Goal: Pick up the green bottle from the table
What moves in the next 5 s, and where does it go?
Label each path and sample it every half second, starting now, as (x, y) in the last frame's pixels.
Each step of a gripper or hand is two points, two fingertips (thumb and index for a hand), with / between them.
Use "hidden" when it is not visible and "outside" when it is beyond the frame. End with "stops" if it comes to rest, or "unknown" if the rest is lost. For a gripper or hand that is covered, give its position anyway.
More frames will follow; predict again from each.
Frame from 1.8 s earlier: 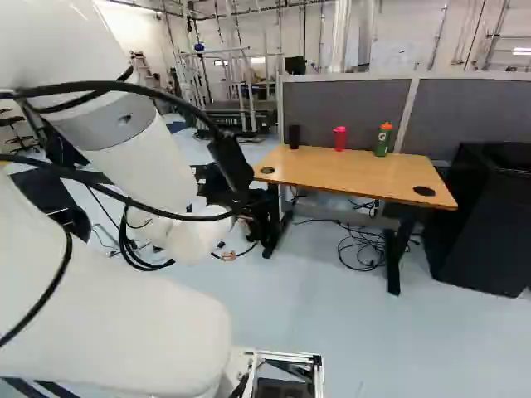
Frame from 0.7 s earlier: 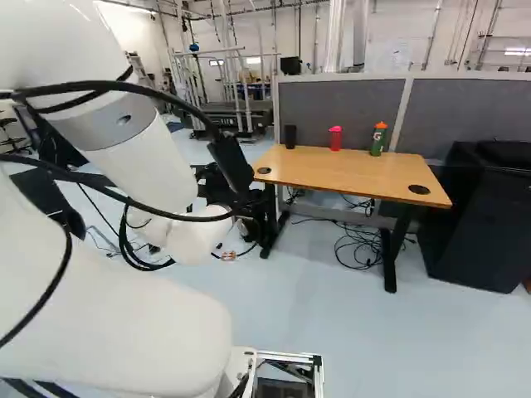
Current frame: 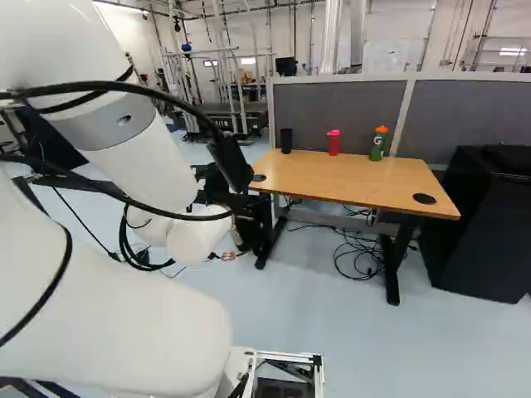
green bottle with orange cap: (378, 143) (363, 145) (343, 146) (318, 147) (291, 149) (277, 153) (271, 158) (263, 165) (255, 172) (250, 176) (250, 177)
black robot gripper: (216, 200)/(268, 200) (216, 200)/(268, 200) (216, 200)/(268, 200) (216, 200)/(268, 200) (216, 200)/(268, 200) (216, 200)/(268, 200) (216, 200)/(268, 200) (216, 200)/(268, 200) (216, 200)/(268, 200) (220, 196)/(269, 196) (226, 189)/(271, 188)

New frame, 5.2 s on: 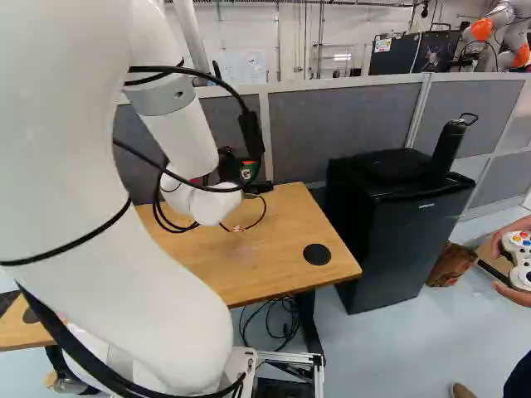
green bottle with orange cap: (250, 177) (250, 177) (250, 177) (250, 177) (252, 176) (254, 176) (246, 172) (239, 170) (233, 168) (230, 173) (227, 177)
black robot gripper: (229, 186)/(271, 185) (233, 180)/(271, 179) (234, 177)/(269, 176) (238, 175)/(271, 174) (241, 174)/(267, 173) (244, 173)/(262, 172) (236, 170)/(256, 169) (229, 167)/(249, 167) (222, 165)/(243, 164) (218, 169)/(240, 168) (214, 173)/(237, 172)
human hand on the left: (529, 277)/(493, 282) (529, 299)/(499, 304) (529, 305)/(495, 312) (529, 300)/(489, 307) (529, 303)/(490, 311) (529, 308)/(494, 318) (529, 304)/(492, 312) (529, 301)/(491, 308) (529, 294)/(486, 303) (529, 291)/(489, 298) (529, 289)/(492, 294)
human hand on the right: (527, 229)/(495, 254) (528, 246)/(502, 274) (529, 250)/(501, 278) (527, 248)/(498, 277) (527, 254)/(502, 282) (527, 261)/(509, 290) (526, 256)/(506, 285) (526, 253)/(505, 283) (521, 251)/(495, 275) (519, 248)/(495, 274) (516, 245)/(495, 272)

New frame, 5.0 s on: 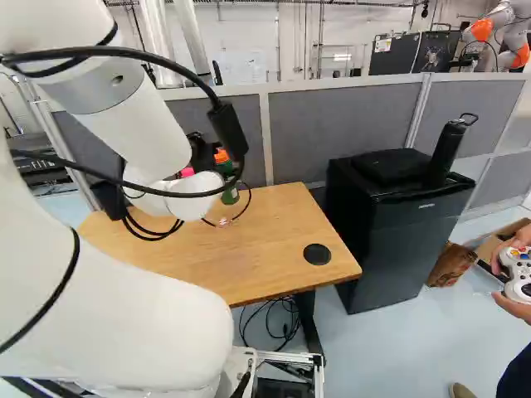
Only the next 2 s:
green bottle with orange cap: (227, 177) (233, 187) (240, 197) (241, 200) (241, 201)
black robot gripper: (214, 173)/(237, 172) (221, 184)/(245, 183) (227, 196)/(253, 195) (228, 198)/(254, 197) (229, 200)/(255, 199)
human hand on the left: (529, 289)/(492, 294) (529, 285)/(490, 289) (529, 282)/(488, 284) (529, 269)/(491, 269) (529, 259)/(493, 258)
human hand on the right: (516, 245)/(495, 272) (518, 245)/(492, 267) (519, 244)/(490, 261) (521, 229)/(487, 246) (522, 218)/(485, 233)

